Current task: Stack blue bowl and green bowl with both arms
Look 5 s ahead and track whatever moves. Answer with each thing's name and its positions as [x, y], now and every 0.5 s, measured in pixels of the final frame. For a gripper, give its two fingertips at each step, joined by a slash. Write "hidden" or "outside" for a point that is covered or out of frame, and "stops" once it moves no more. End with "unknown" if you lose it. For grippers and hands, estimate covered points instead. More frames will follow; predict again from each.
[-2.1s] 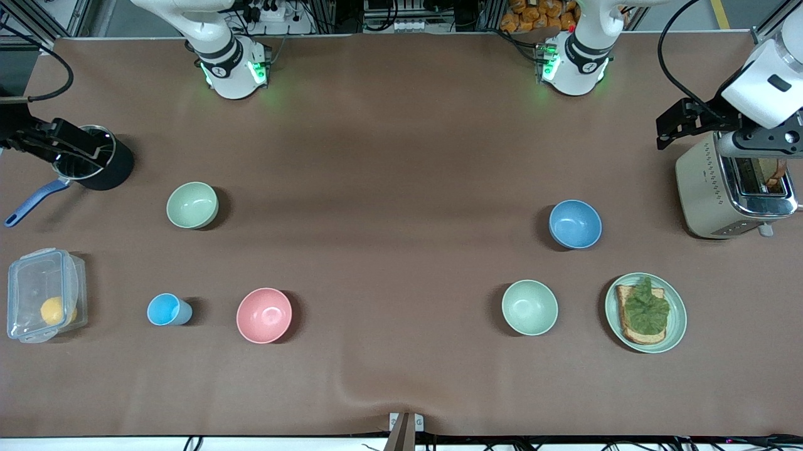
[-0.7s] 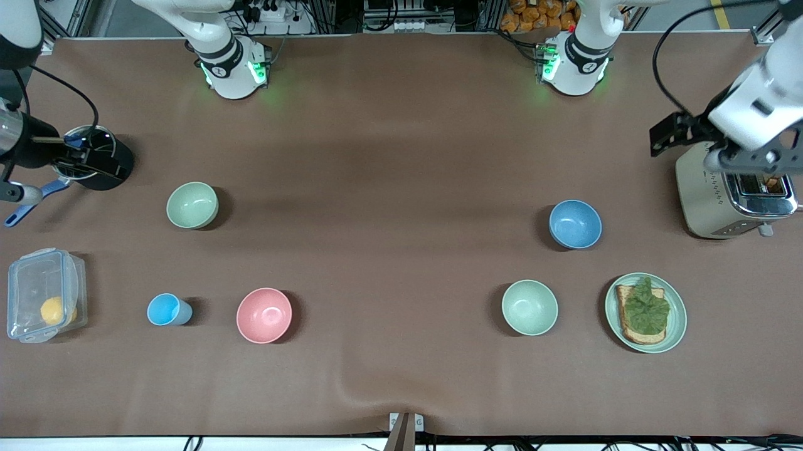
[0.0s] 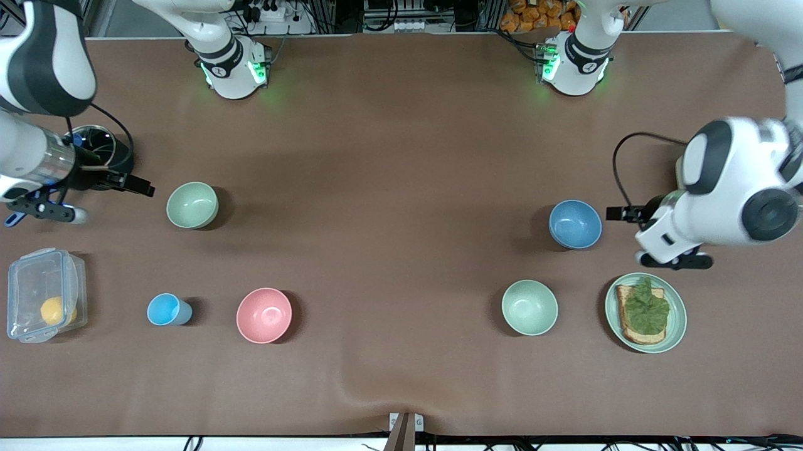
green bowl: [192, 205] [192, 205] [192, 205] [192, 205] [192, 205] [191, 208] [197, 209] [221, 213] [271, 215] [309, 215] [359, 214]
blue bowl: [575, 224] [575, 224] [575, 224] [575, 225] [576, 225] [576, 238] [583, 239] [559, 232] [532, 227] [523, 219] [520, 212]
robot's left gripper: [611, 215]/[652, 216] [592, 237]/[629, 238] [586, 235]/[620, 238] [579, 233]/[611, 237] [586, 235]/[600, 236] [598, 241]/[600, 241] [611, 244]/[613, 244] [584, 232]/[587, 232] [557, 226]/[560, 226] [545, 216]/[548, 215] [546, 211]/[548, 211]
robot's right gripper: [114, 185]/[151, 192] [133, 194]/[167, 200] [143, 200]/[175, 202] [146, 205]/[173, 205] [157, 206]/[173, 207] [170, 207]/[171, 207] [178, 204]/[179, 205] [200, 204]/[201, 204] [251, 201]/[252, 202] [288, 199]/[289, 200] [348, 193]/[348, 194]

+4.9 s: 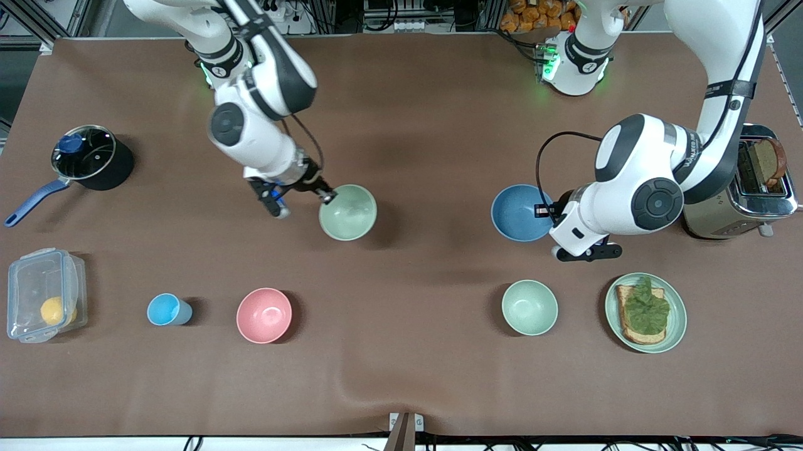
green bowl: [348, 213] [387, 216] [398, 218] [409, 220] stops
blue bowl: [522, 213] [516, 210] [512, 209] [506, 208] [486, 210] [465, 212] [441, 216] [419, 220] [410, 220] stops
robot's left gripper: [546, 211]/[548, 211] [538, 208]/[540, 208] [531, 206]/[534, 206] [531, 206]/[533, 206] [530, 208]/[532, 207] [504, 211]/[507, 210] [458, 205]/[460, 205] [439, 215]/[441, 215] [430, 214]/[432, 214] [417, 214]/[430, 211] [435, 225]/[471, 217]
robot's right gripper: [334, 195]/[334, 195] [375, 197]/[375, 198] [394, 202]/[395, 203] [396, 201]/[399, 206] [388, 194]/[402, 218] [360, 208]/[372, 239] [357, 217]/[365, 249] [362, 221]/[369, 251] [366, 221]/[372, 251] stops

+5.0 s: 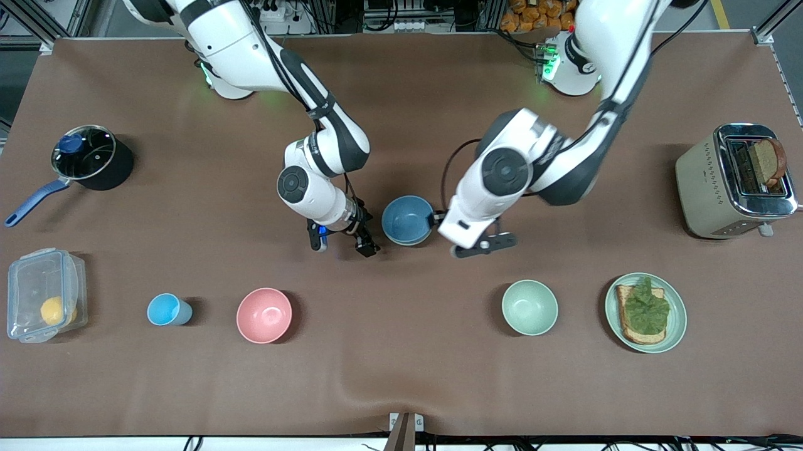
robot's left gripper: [437, 225]/[473, 217] [529, 246]/[570, 233] [615, 216]/[664, 206] [653, 185]/[704, 179] [666, 171]/[719, 167] [653, 169]/[706, 168] [650, 165]/[704, 166] [669, 159]/[725, 159] [663, 157]/[716, 158] [662, 153]/[716, 155] [672, 142]/[725, 143]
robot's right gripper: [370, 220]/[377, 249] [357, 212]/[366, 242] [306, 195]/[321, 227] [271, 190]/[290, 222] [240, 184]/[264, 212] [186, 178]/[214, 202] [142, 174]/[176, 192] [110, 159]/[149, 174] [79, 148]/[123, 160] [59, 164]/[108, 171] [61, 164]/[110, 170]

